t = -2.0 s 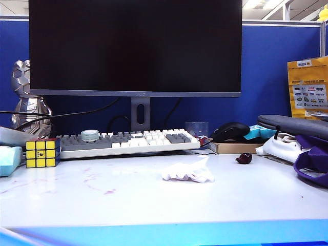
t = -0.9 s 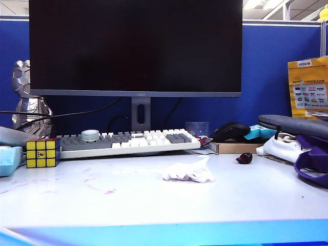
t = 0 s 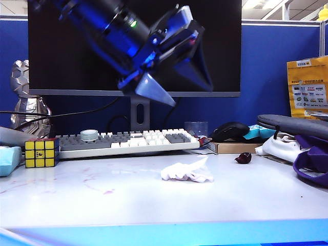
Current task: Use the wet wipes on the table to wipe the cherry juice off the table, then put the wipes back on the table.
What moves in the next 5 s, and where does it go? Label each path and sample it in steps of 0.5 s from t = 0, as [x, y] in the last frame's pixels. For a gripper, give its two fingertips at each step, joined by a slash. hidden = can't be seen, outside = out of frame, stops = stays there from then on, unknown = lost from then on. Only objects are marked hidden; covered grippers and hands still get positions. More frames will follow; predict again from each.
white wet wipe: [188, 172] [188, 172] [188, 172] [189, 172] [190, 172] [191, 172] [192, 173] [179, 176] [116, 176] [92, 170] [109, 158]
robot's left gripper: [185, 103]/[222, 90] [186, 129]/[218, 126] [188, 159]/[221, 157] [185, 171]/[219, 171] [190, 177]/[224, 177] [198, 157]/[231, 155] [204, 176]/[212, 176] [185, 191]/[186, 191] [106, 192]/[107, 192] [72, 191]/[73, 192] [123, 164]/[123, 164]

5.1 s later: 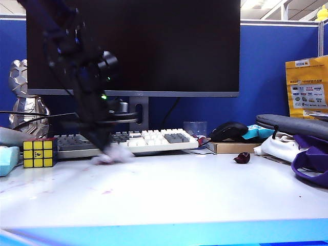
white wet wipe: [113, 155] [90, 162] [87, 162] [120, 159] [155, 160] [138, 158] [145, 163] [112, 163] [131, 160] [61, 163] [58, 166]
robot's left gripper: [113, 159]/[113, 159] [92, 176]/[93, 176] [105, 178]/[106, 178] [126, 172]/[127, 172] [137, 170]/[138, 170] [146, 170]/[147, 170] [135, 181]/[136, 181] [104, 183]/[105, 183] [129, 170]/[130, 170] [55, 182]/[56, 182] [53, 183]/[54, 183]

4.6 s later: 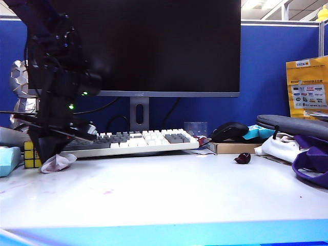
white wet wipe: [58, 163] [58, 166] [55, 165] [54, 165] [58, 168] [50, 136] [45, 120] [43, 160] [26, 174] [22, 179] [25, 180]
robot's left gripper: [56, 182]/[57, 182] [52, 184]/[53, 184] [60, 151]/[61, 151] [66, 156]/[67, 156] [69, 177]/[70, 177] [69, 96]/[70, 95] [55, 97]/[56, 97] [47, 154]/[49, 154] [19, 179]/[20, 179] [18, 187]/[19, 188] outside/[19, 178]

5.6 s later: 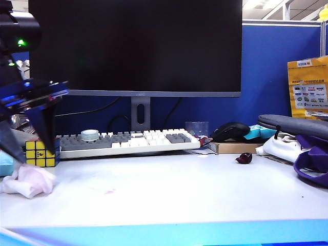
white wet wipe: [29, 181] [28, 182] [27, 184] [29, 181] hidden [29, 186] [44, 176] [60, 174] [86, 174] [76, 167] [80, 177]
robot's left gripper: [36, 164]/[63, 156] [39, 181]/[64, 174] [37, 191]/[46, 190] [1, 191]/[3, 191] [24, 201]/[26, 201] outside/[0, 205] [74, 184]/[75, 184] [39, 180]/[40, 180] [125, 183]/[126, 182] [84, 176]/[85, 176] [104, 197]/[106, 197]

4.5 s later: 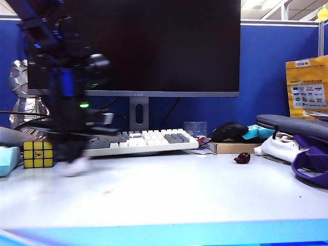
white wet wipe: [76, 167] [81, 178] [22, 181] [105, 187] [95, 182] [84, 177] [57, 171] [72, 172] [101, 180] [106, 182] [106, 182]
robot's left gripper: [79, 177]/[81, 177] [104, 198]/[105, 198] [32, 196]/[33, 197] [125, 203]/[126, 203] [104, 197]/[105, 197] [95, 189]/[97, 189] [110, 181]/[111, 180] [53, 179]/[54, 179] [116, 190]/[130, 186] [121, 112]/[133, 106] outside

